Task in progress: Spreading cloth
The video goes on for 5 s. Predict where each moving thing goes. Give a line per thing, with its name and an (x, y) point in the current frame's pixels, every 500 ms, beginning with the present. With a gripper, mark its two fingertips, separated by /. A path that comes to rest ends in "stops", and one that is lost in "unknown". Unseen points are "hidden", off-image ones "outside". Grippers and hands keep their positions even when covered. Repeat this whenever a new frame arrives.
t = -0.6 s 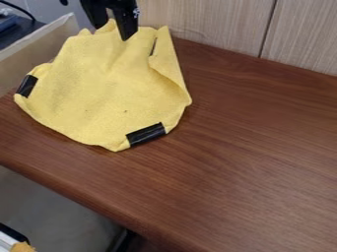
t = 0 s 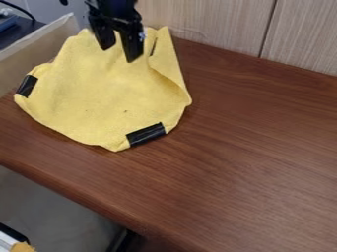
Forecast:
yellow cloth with black tape: (106, 88) (106, 88) (106, 88) (106, 88) (107, 88) (107, 89) (117, 91) (132, 101) (137, 112) (139, 122) (141, 124)
black robot gripper: (109, 47)/(131, 61) (133, 61)/(156, 76) (156, 76)/(181, 91) (175, 88)/(199, 104) (174, 95)/(189, 104) (172, 102)/(179, 105) (185, 92)/(191, 95) (205, 97)/(211, 101) (209, 121)/(216, 126) (211, 146)/(219, 153) (206, 144)/(223, 164)

